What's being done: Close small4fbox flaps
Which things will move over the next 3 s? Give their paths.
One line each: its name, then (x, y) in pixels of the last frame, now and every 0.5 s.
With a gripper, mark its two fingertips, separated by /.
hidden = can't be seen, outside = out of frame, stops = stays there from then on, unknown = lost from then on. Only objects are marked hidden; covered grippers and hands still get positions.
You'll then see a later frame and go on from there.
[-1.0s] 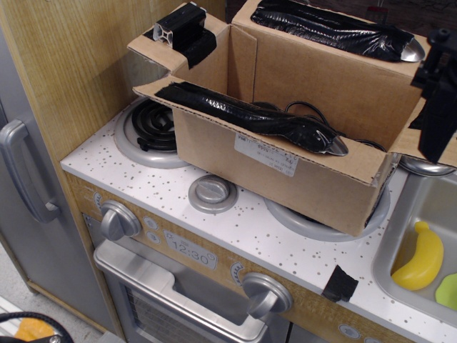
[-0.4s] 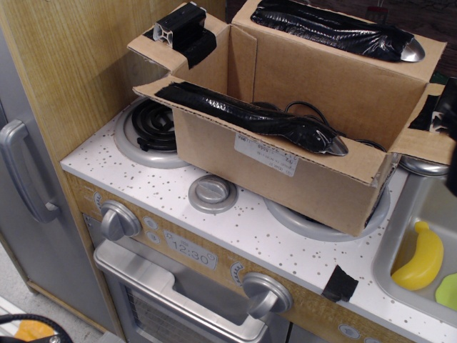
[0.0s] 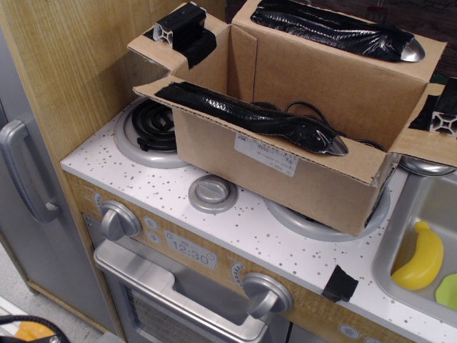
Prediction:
small cardboard box flap: (438, 126) (438, 126) (438, 126) (430, 109) (406, 99) (387, 102) (376, 111)
black robot gripper: outside outside outside outside (417, 99)/(456, 137) (376, 89)/(426, 129) (349, 103)/(398, 135)

